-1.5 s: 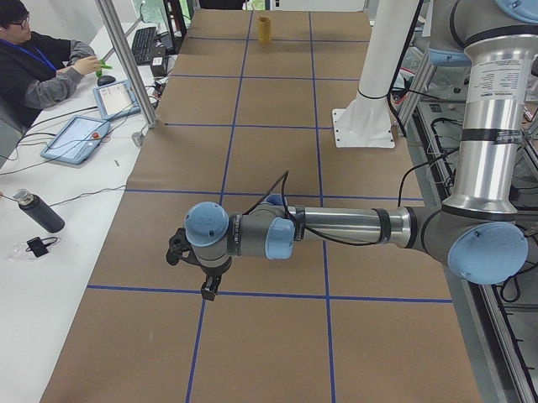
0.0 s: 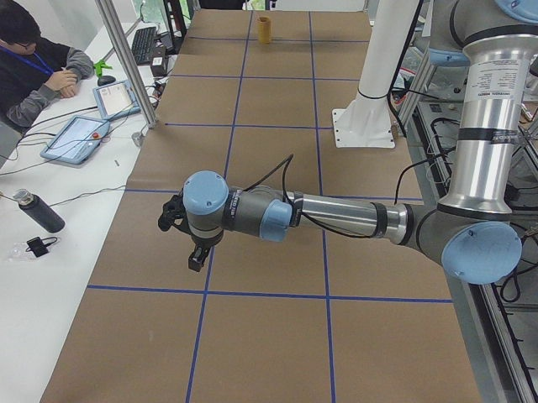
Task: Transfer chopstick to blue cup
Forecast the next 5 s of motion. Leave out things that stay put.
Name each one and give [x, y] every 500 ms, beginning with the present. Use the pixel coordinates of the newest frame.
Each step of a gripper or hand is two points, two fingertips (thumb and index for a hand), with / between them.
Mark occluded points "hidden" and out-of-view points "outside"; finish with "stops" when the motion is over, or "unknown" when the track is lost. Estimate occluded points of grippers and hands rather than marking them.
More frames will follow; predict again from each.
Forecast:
blue cup: hidden hidden [276, 209] [276, 209] [276, 209] [276, 206] [276, 201] [268, 172] [262, 140] [266, 130] [270, 120]
hand on the left: [70, 71]/[77, 76] [67, 72]/[72, 77] [64, 72]/[68, 78] stops
robot's left gripper: [200, 264]/[215, 236] [211, 241]/[222, 213] [237, 221]/[244, 196] [258, 218]/[264, 197] [267, 223]/[273, 202] [269, 222]/[273, 210] [271, 212]/[273, 207] [269, 188]/[269, 187] [258, 137]/[258, 136] [270, 121]/[270, 121] [272, 118]/[272, 116]
robot's right gripper: [274, 8]/[273, 1] [268, 9]/[267, 3] [264, 20]/[265, 14] [264, 23]/[265, 17] stops

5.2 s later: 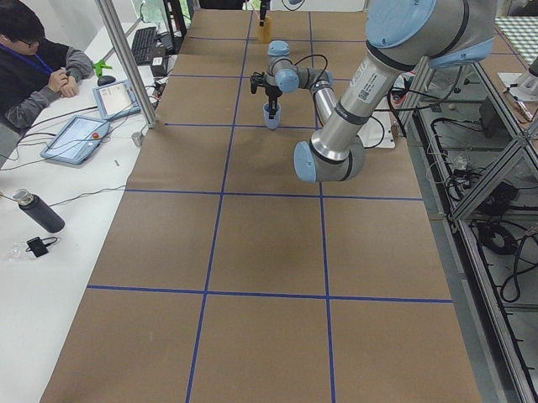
pink chopstick: [260, 22] [260, 22] [260, 20] hidden hidden hidden hidden hidden hidden [247, 37] [256, 60]
robot's left gripper: [271, 119]/[271, 114] [259, 116]/[259, 101] [226, 163]/[235, 146] [215, 212]/[229, 194] [216, 217]/[230, 198] [216, 216]/[230, 198] [216, 216]/[230, 198] [216, 216]/[230, 197] [203, 235]/[215, 211] [193, 299]/[206, 268] [193, 307]/[207, 274]
robot's right gripper: [262, 26]/[263, 19] [259, 18]/[259, 12] [257, 8]/[256, 0] [254, 7]/outside [251, 9]/[252, 3] [251, 9]/[251, 8] [250, 1]/[251, 1] outside outside [231, 6]/[232, 6] [245, 47]/[246, 46]

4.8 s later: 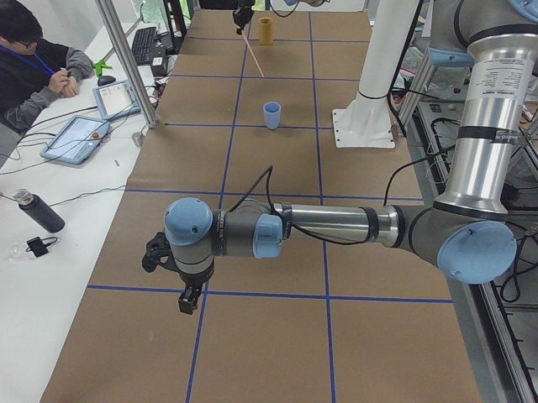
pink chopstick: [253, 54] [260, 71] [267, 88] [270, 98] [268, 100] stops
hand on the left: [65, 71]/[69, 77] [65, 71]/[69, 78] [65, 72]/[69, 78] [65, 72]/[69, 78] [64, 73]/[69, 79] [64, 72]/[69, 78] [65, 70]/[70, 77] [66, 68]/[71, 76] [67, 71]/[73, 77] [68, 72]/[74, 78] [45, 51]/[51, 56]
hand on the right: [66, 86]/[65, 95] [66, 86]/[65, 95] [66, 86]/[65, 95] [66, 86]/[65, 95] [66, 86]/[65, 95] [66, 86]/[65, 95] [66, 85]/[65, 95] [66, 85]/[65, 95] [66, 86]/[65, 95] [66, 86]/[65, 95] [57, 46]/[56, 46]
robot's left gripper: [193, 306]/[206, 273] [194, 308]/[207, 276] [194, 309]/[207, 276] [195, 309]/[207, 276] [198, 311]/[210, 278] [205, 300]/[213, 268] [206, 295]/[215, 262] [213, 307]/[223, 274] stops
robot's right gripper: [239, 34]/[239, 33] [252, 61]/[253, 60] [256, 74]/[257, 74] [258, 82]/[263, 78] [240, 60]/[248, 51] [225, 27]/[229, 18] [242, 10]/[242, 3] [262, 7]/outside stops

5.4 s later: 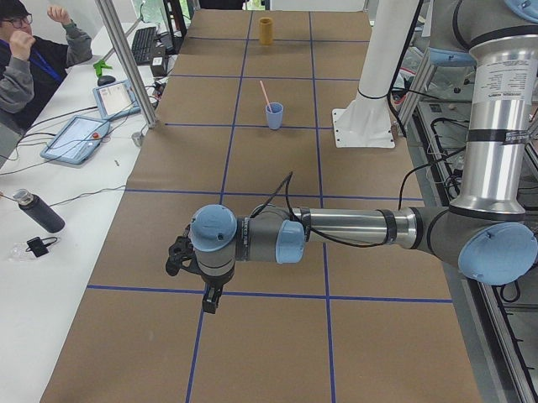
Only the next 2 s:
hand on the right: [50, 15]/[49, 9] [50, 11]/[49, 6] [51, 7]/[50, 2] [46, 7]/[43, 2] [39, 7]/[35, 2]

